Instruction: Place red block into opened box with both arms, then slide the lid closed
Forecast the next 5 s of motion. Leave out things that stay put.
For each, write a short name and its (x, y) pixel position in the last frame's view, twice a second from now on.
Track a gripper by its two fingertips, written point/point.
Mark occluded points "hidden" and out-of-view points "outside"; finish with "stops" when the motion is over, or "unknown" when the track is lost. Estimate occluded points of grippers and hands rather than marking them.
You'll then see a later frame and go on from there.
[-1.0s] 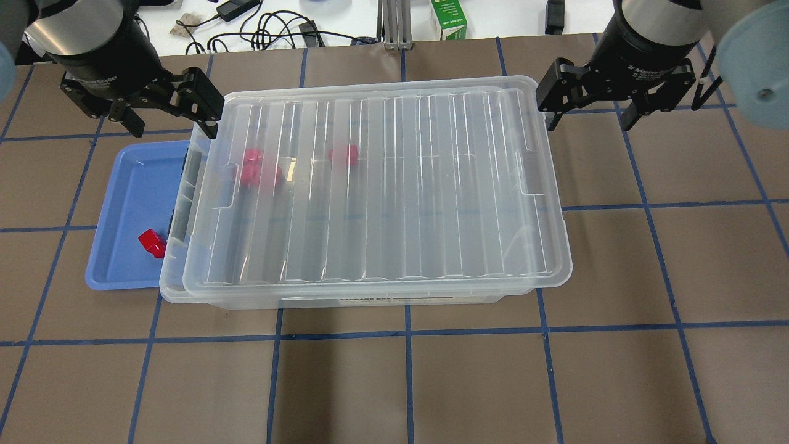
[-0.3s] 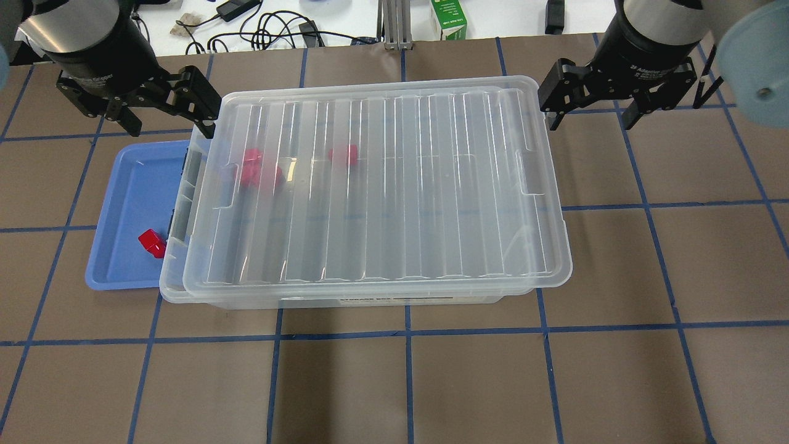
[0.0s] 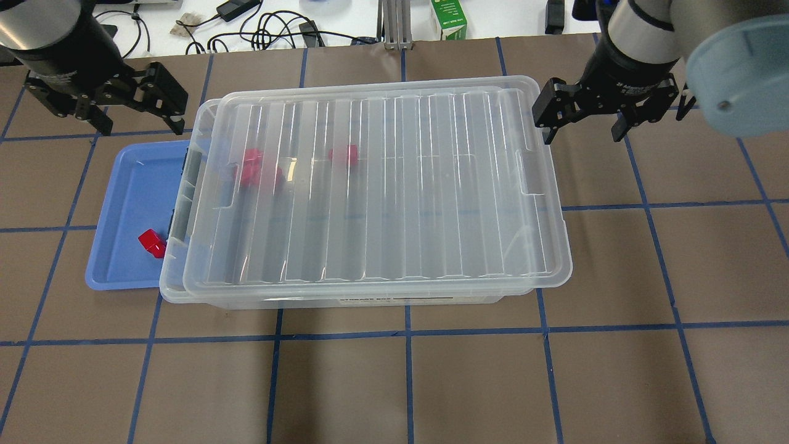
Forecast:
clear plastic lid: (377, 185) (377, 185) (386, 185) (414, 184) (457, 182) (485, 180) (490, 180) stops
red block: (153, 243) (153, 243) (153, 243) (153, 243) (153, 243) (149, 240) (136, 230) (146, 217) (191, 197) (232, 204) (257, 231)
robot's left gripper: (111, 131)/(177, 130) (63, 170)/(116, 156) (97, 209)/(143, 195) (116, 246)/(158, 226) (128, 256)/(168, 235) (133, 253)/(168, 235) (145, 248)/(160, 241) (107, 203)/(123, 195) (156, 164)/(175, 159) (233, 205)/(250, 203) (260, 229)/(276, 229)
robot's right gripper: (547, 138)/(611, 136) (529, 153)/(582, 150) (539, 165)/(592, 161) (570, 167)/(625, 157) (618, 163)/(675, 153) (648, 161)/(706, 154) (649, 157)/(707, 149) (637, 113)/(701, 115) (576, 112)/(646, 117) (549, 125)/(619, 126) (546, 127)/(615, 128)

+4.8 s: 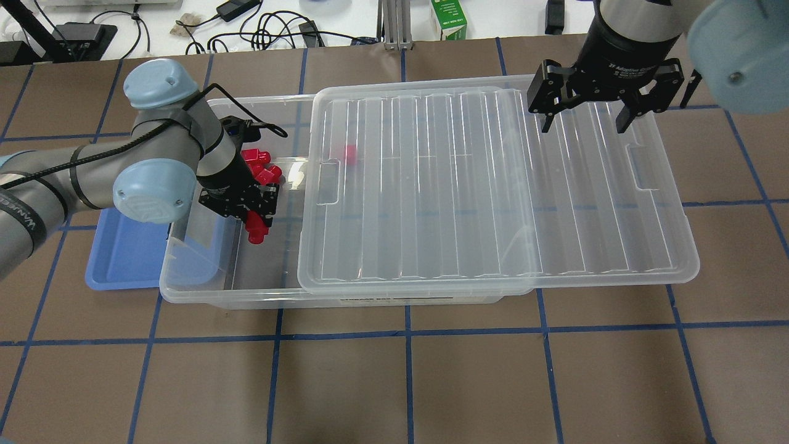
clear plastic lid: (493, 180) (493, 180) (493, 180) (493, 180) (493, 180) (493, 180) (493, 180) (491, 180) (462, 181) (414, 183) (371, 184)
red block: (255, 227) (261, 238) (265, 243) (269, 245) stops
robot's left gripper: (253, 224)/(269, 223) (263, 237)/(279, 236) (255, 243)/(277, 243) (235, 218)/(278, 217) (201, 165)/(254, 163) (172, 142)/(233, 141) (175, 150)/(236, 149) stops
robot's right gripper: (546, 126)/(615, 127) (546, 127)/(615, 128) (545, 127)/(614, 128) (547, 126)/(616, 126) (610, 114)/(677, 106) (715, 133)/(776, 122) (686, 169)/(738, 160) (677, 167)/(728, 159) (642, 168)/(692, 162) (587, 167)/(638, 163) (548, 166)/(600, 165)

